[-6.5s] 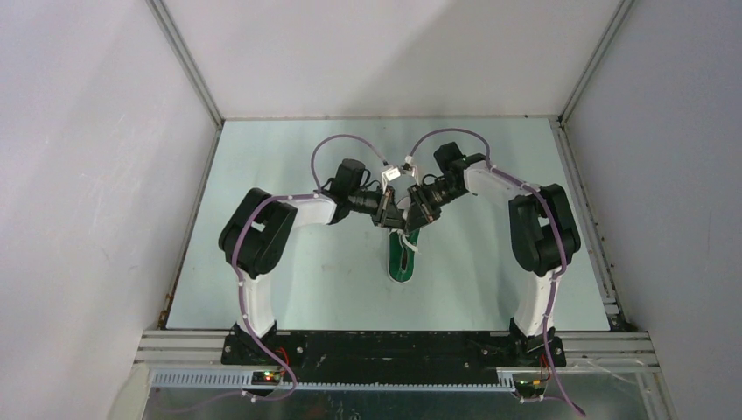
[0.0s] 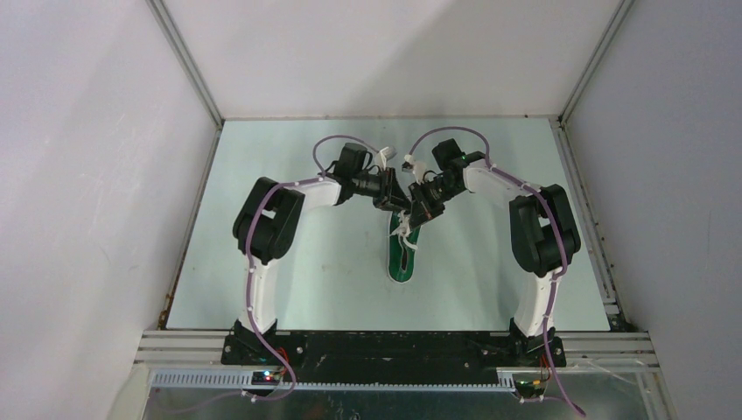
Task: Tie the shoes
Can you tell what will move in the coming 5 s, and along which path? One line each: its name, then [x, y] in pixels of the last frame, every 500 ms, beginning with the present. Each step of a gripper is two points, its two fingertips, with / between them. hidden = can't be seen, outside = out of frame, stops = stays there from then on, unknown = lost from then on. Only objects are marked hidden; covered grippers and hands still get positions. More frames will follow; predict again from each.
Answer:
robot's left gripper: [413, 210]/[414, 209] [397, 213]/[397, 213] [378, 218]/[378, 218] [380, 216]/[380, 216] [387, 201]/[387, 201] [389, 196]/[392, 196] [375, 198]/[385, 200] [362, 230]/[374, 234] [338, 209]/[351, 214] [332, 200]/[346, 207] [309, 187]/[330, 188]
robot's right gripper: [409, 228]/[409, 228] [418, 233]/[418, 233] [424, 236]/[424, 236] [423, 234]/[423, 234] [410, 228]/[410, 228] [413, 228]/[413, 228] [416, 222]/[420, 219] [423, 222]/[436, 219] [398, 224]/[411, 221] [404, 199]/[404, 199] [388, 223]/[392, 215]

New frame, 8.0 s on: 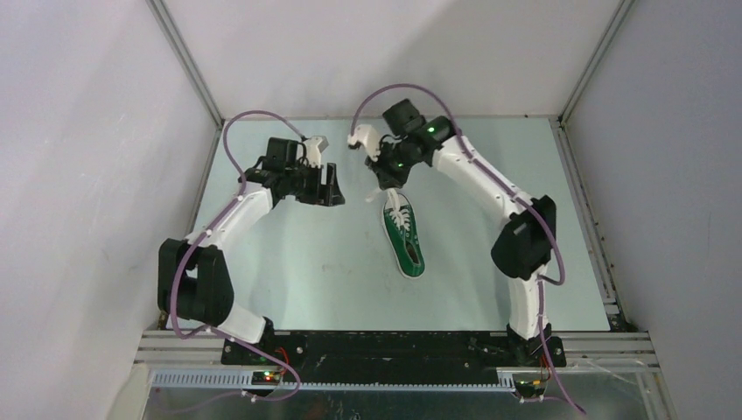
green sneaker with white laces: [403, 233] [388, 228] stops
robot's left gripper: [324, 198]/[343, 201] [357, 197]/[371, 204] [373, 201]/[381, 206] [388, 211]/[391, 213] [390, 220]/[390, 220] [386, 206]/[386, 206] [369, 205]/[373, 207] [348, 189]/[358, 192] [337, 182]/[349, 185] [336, 193]/[349, 196] [400, 160]/[408, 172]
robot's right gripper: [382, 187]/[382, 187] [396, 182]/[403, 175] [413, 199]/[416, 198] [403, 209]/[411, 207] [400, 211]/[402, 210] [415, 194]/[415, 194] [416, 194]/[420, 194] [404, 211]/[411, 203] [401, 199]/[401, 199] [362, 179]/[363, 177] [468, 148]/[487, 158]

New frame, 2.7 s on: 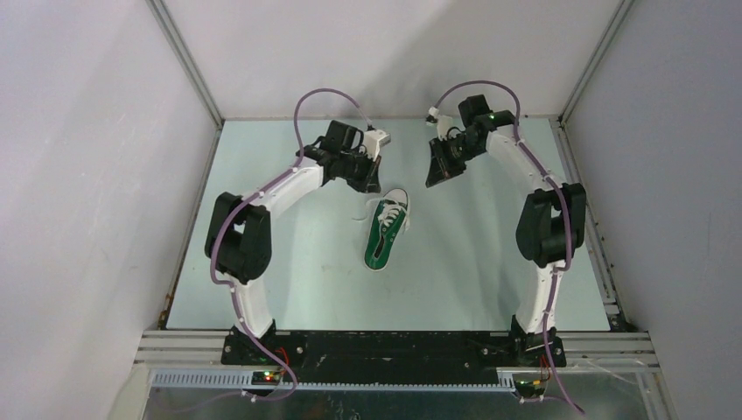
robot's left gripper: [380, 190]/[380, 190] [368, 202]/[377, 206] [337, 182]/[349, 184] [335, 188]/[347, 191] [360, 177]/[371, 182] [407, 180]/[412, 193] [399, 200]/[401, 207] [404, 205]/[404, 205] [380, 190]/[380, 190] [352, 205]/[352, 205] [357, 205]/[357, 205]
robot's right gripper: [426, 185]/[427, 185] [404, 205]/[414, 202] [406, 208]/[407, 207] [390, 183]/[390, 183] [404, 153]/[417, 144] [464, 165]/[482, 174] [472, 167]/[488, 177] [473, 169]/[490, 179] [434, 187]/[449, 187] [385, 199]/[399, 197] [367, 203]/[379, 203]

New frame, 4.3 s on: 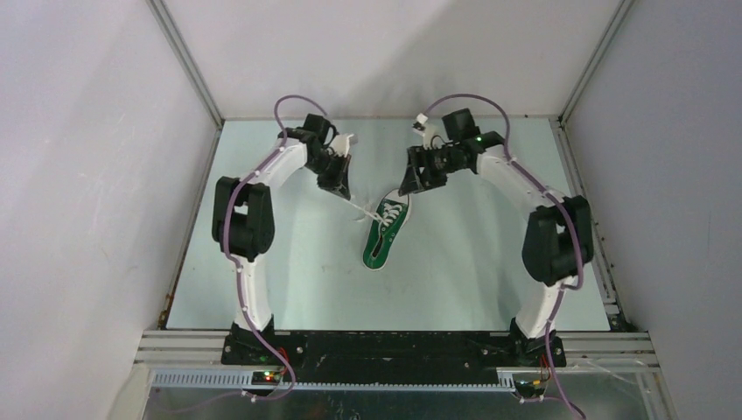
robot's left gripper: [351, 199]/[351, 199] [356, 207]/[356, 207] [357, 203]/[357, 203] [378, 187]/[379, 186] [337, 178]/[348, 171] [323, 220]/[335, 212] [357, 232]/[371, 212] [371, 233]/[376, 227] [364, 210]/[364, 210] [351, 220]/[351, 220] [347, 225]/[347, 225]
robot's right gripper: [400, 193]/[413, 191] [373, 204]/[387, 202] [369, 200]/[369, 200] [369, 183]/[369, 183] [350, 202]/[352, 200] [376, 196]/[391, 190] [396, 207]/[413, 208] [394, 200]/[407, 201] [379, 191]/[391, 187] [364, 204]/[370, 197] [374, 212]/[380, 203]

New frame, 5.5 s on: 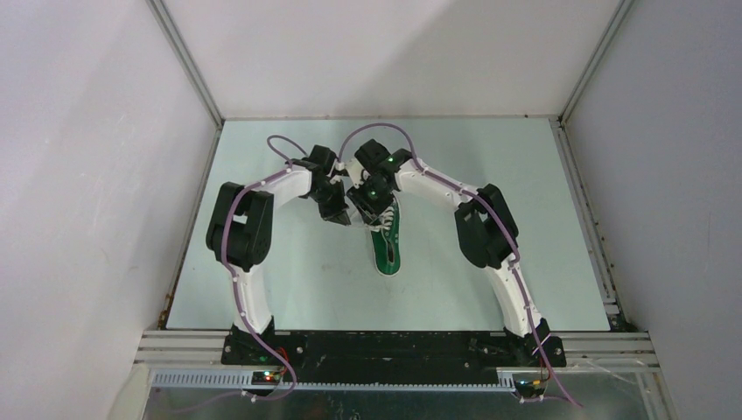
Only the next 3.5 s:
robot's left gripper: [350, 224]/[350, 224] [357, 228]/[357, 228] [365, 224]/[365, 224] [362, 221]/[362, 221] [362, 221]/[362, 221] [362, 221]/[362, 221] [364, 219]/[364, 219] [385, 189]/[385, 189]
robot's right gripper: [366, 224]/[373, 217] [365, 224]/[372, 218] [363, 227]/[370, 222] [364, 224]/[370, 220] [365, 223]/[369, 221] [372, 215]/[372, 215] [385, 200]/[385, 200] [383, 202]/[383, 202]

